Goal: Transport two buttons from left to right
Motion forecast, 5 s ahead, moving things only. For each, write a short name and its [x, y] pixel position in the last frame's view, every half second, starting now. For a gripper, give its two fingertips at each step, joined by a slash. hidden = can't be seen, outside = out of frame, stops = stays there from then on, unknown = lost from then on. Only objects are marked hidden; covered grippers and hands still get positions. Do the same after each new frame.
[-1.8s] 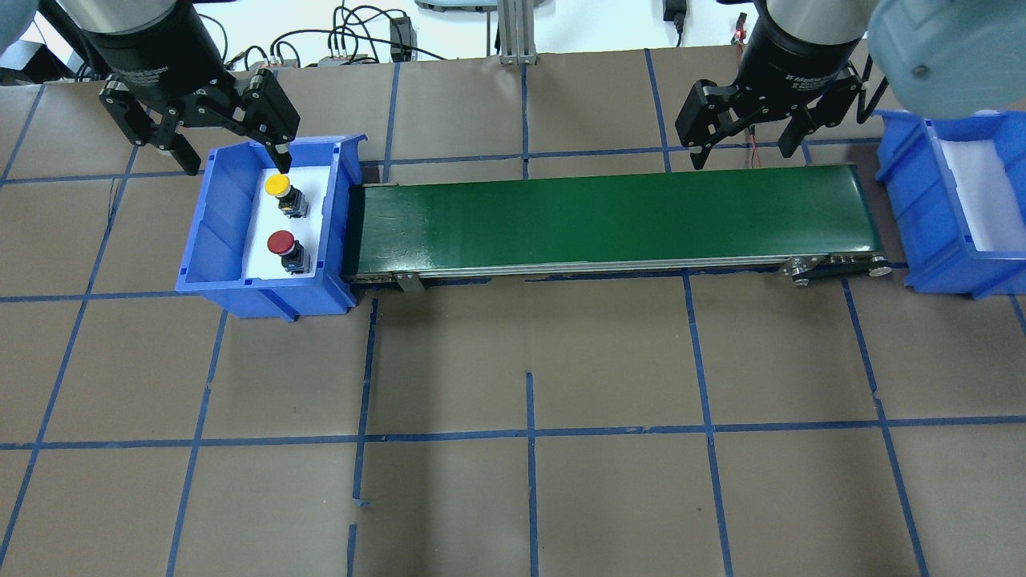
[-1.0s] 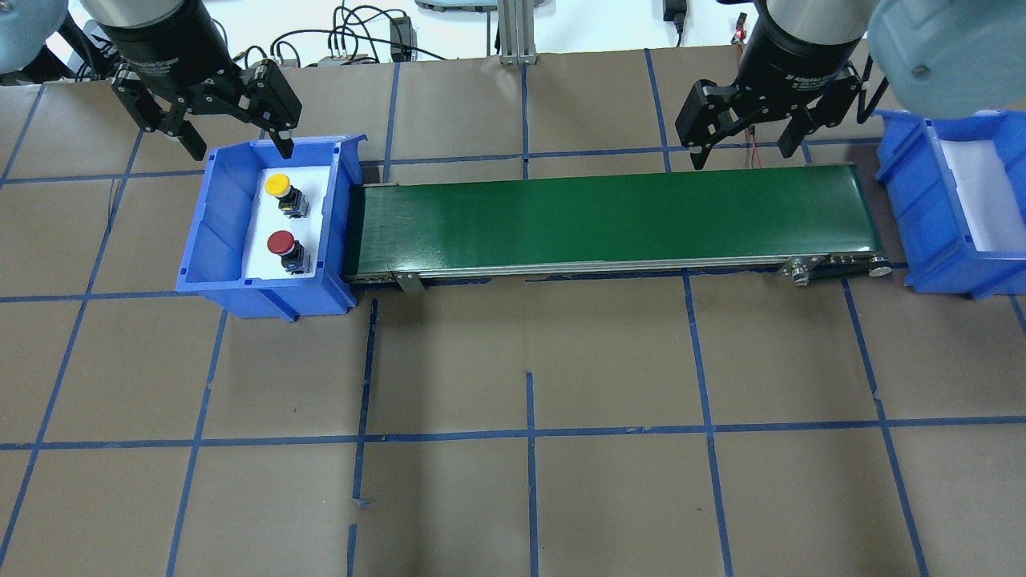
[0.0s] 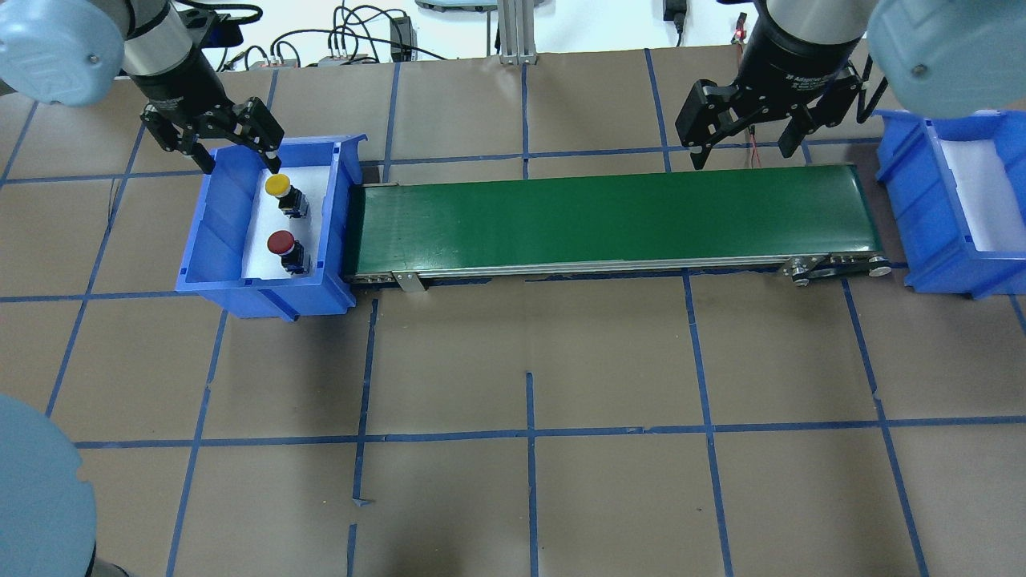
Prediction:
red push button: [287, 252] [287, 252] [287, 252] [286, 252] [282, 252] [273, 240] [257, 205] [295, 166] [351, 161] [404, 181] [425, 194]
robot's left gripper: [211, 169]/[272, 169] [239, 205]/[294, 204] [236, 231]/[293, 228] [245, 243]/[300, 238] [259, 249]/[297, 246] [267, 241]/[289, 239] [242, 190]/[266, 189] [278, 147]/[303, 147] [352, 156]/[377, 156] [391, 178]/[415, 178] [396, 192]/[430, 191]

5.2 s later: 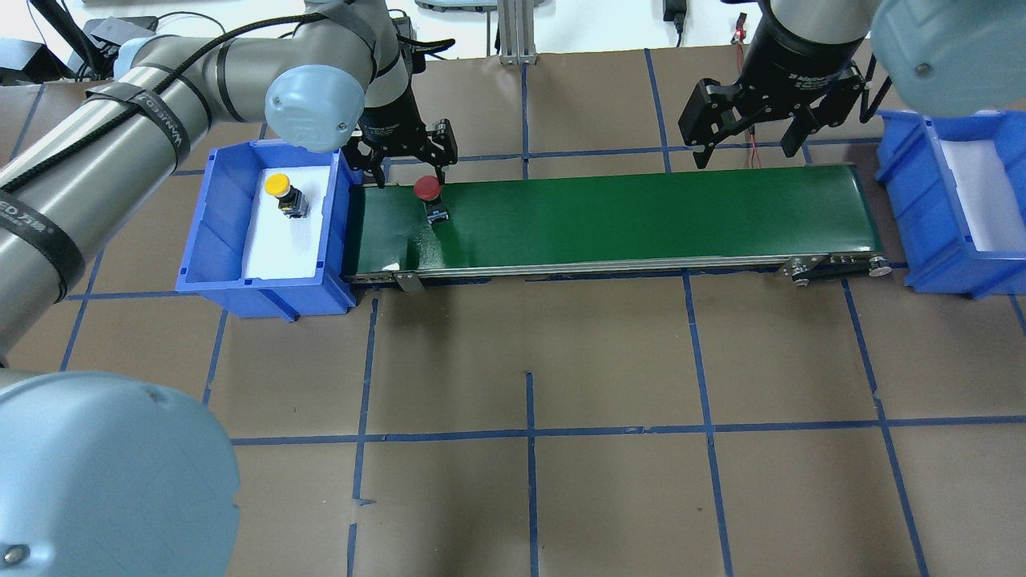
red push button: [433, 199] [442, 199] [451, 199] [458, 199] [464, 199] [475, 199] [485, 197] [495, 197] [504, 197] [511, 197] [518, 197]
yellow push button: [285, 196] [285, 196] [285, 196] [285, 196] [285, 196] [285, 195] [281, 186] [324, 173] [369, 161] [416, 189] [419, 194]
robot's left gripper: [386, 184]/[437, 181] [347, 140]/[405, 131] [279, 127]/[336, 119] [265, 163]/[318, 160] [254, 175]/[306, 172] [267, 194]/[300, 192] [274, 185]/[293, 183] [279, 160]/[301, 159] [359, 161]/[382, 160] [408, 190]/[430, 189] [410, 198]/[431, 197]
robot's right gripper: [701, 163]/[781, 153] [701, 162]/[781, 153] [703, 165]/[782, 151] [714, 178]/[775, 143] [753, 176]/[784, 125] [799, 172]/[814, 119] [815, 172]/[811, 118] [808, 189]/[796, 139] [817, 210]/[798, 160] [822, 215]/[803, 167] [825, 216]/[805, 166]

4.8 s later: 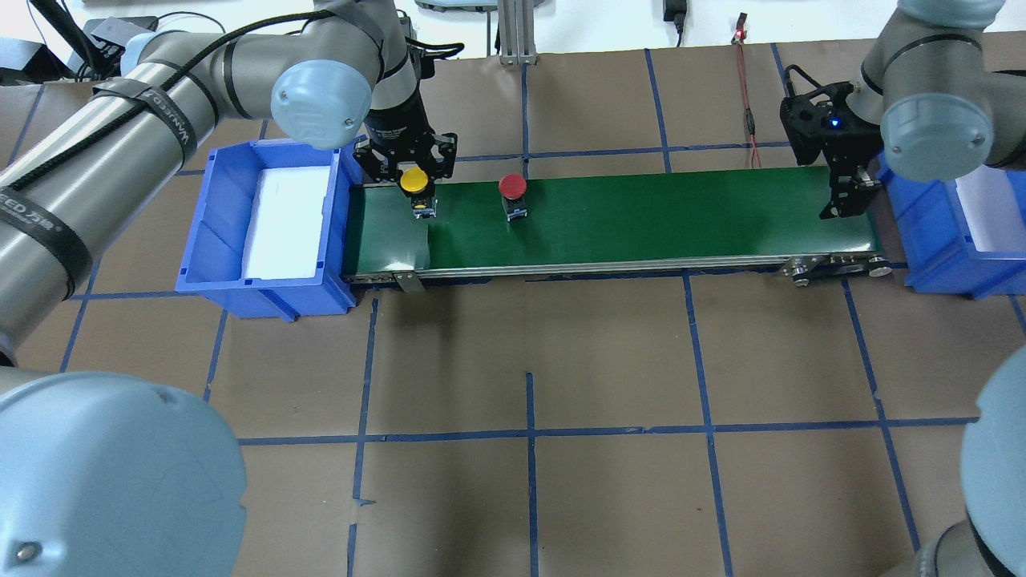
red push button: [515, 197] [522, 197] [530, 197] [540, 196] [551, 196] [561, 196] [570, 196] [579, 195] [587, 195] [596, 194] [605, 194]
yellow push button: [418, 192] [421, 196] [424, 200] [435, 200] [446, 200] [456, 200] [465, 199] [473, 199] [482, 199] [490, 199] [499, 199]
robot's left gripper: [411, 198]/[432, 197] [397, 198]/[431, 196] [381, 177]/[435, 172] [303, 126]/[374, 122] [224, 151]/[303, 150] [233, 162]/[312, 159] [237, 161]/[315, 158] [240, 160]/[318, 157] [241, 166]/[319, 162] [239, 175]/[317, 171] [240, 177]/[320, 171]

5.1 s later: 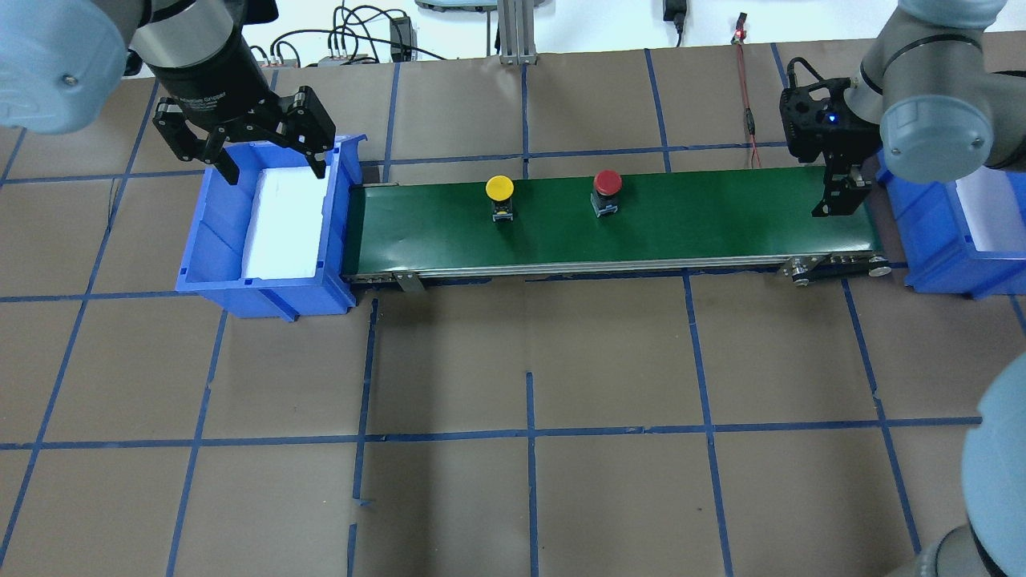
red push button: [606, 194] [616, 192] [625, 192] [634, 192] [644, 191] [653, 191] [662, 191] [671, 190] [680, 190] [689, 189] [698, 188]
yellow push button: [500, 199] [510, 197] [520, 197] [528, 197] [538, 197] [547, 197] [555, 196] [564, 196] [574, 196] [583, 196] [592, 195]

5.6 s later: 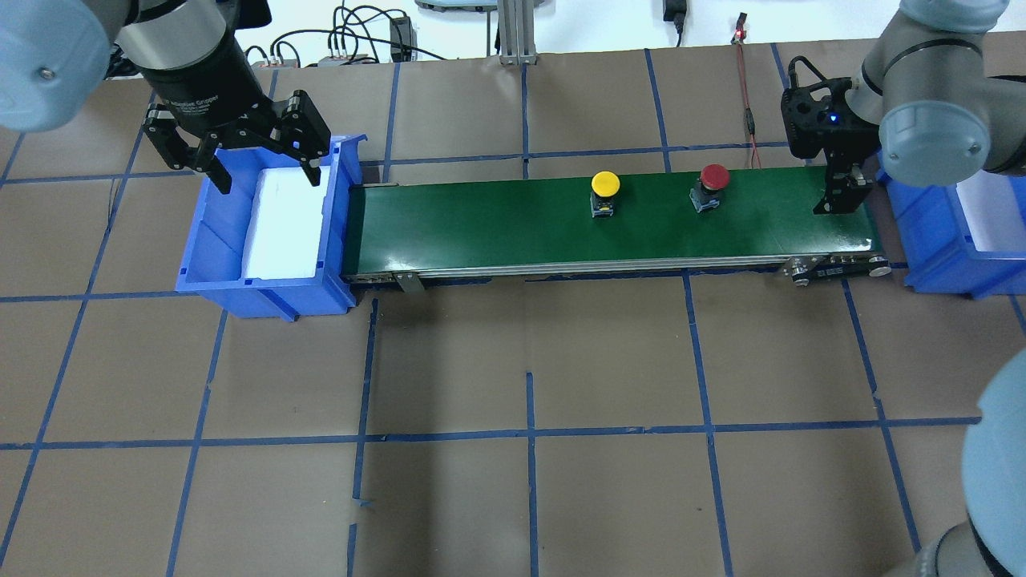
red push button: [710, 188] [721, 188] [731, 187] [741, 186] [751, 186] [761, 185] [769, 184] [776, 184] [788, 183] [798, 182] [805, 181]
yellow push button: [604, 194] [615, 193] [625, 192] [635, 192] [646, 192] [656, 191] [663, 191] [670, 190] [682, 190] [692, 189] [699, 189]

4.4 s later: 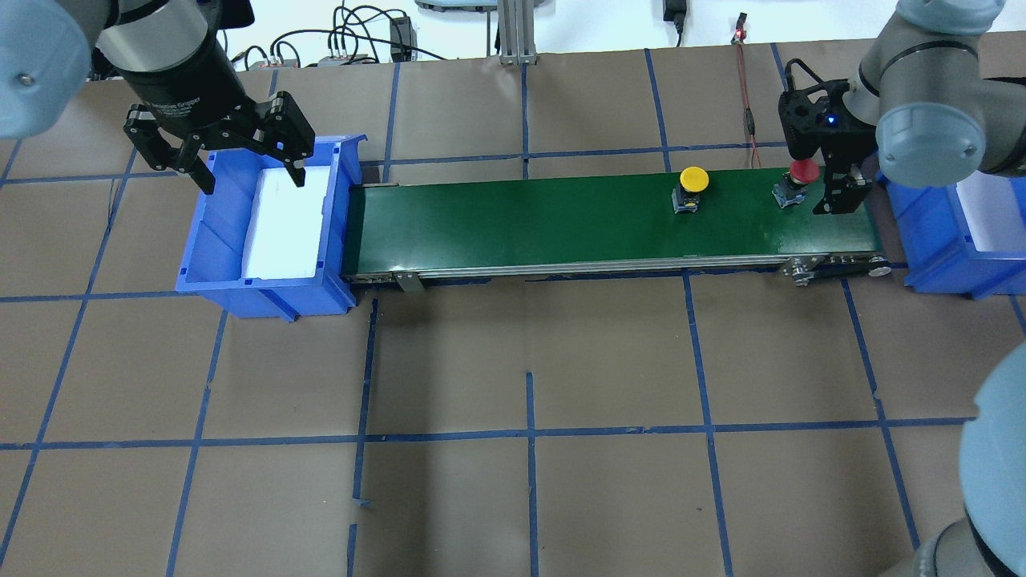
red push button: [797, 183] [804, 182] [833, 165] [899, 129] [969, 117] [1002, 153] [998, 183] stops
yellow push button: [691, 189] [698, 189] [709, 188] [719, 188] [727, 188] [737, 187] [747, 186] [754, 186] [762, 186] [775, 184] [783, 184]
robot's right gripper: [817, 212]/[803, 160] [815, 202]/[804, 165] [818, 183]/[812, 163] [915, 144]/[910, 122] [971, 116]/[963, 95] [1010, 167]/[999, 147] [1007, 195]/[996, 176] [1012, 201]/[991, 167] [1017, 173]/[982, 124] [911, 168]/[881, 120] [859, 202]/[842, 153]

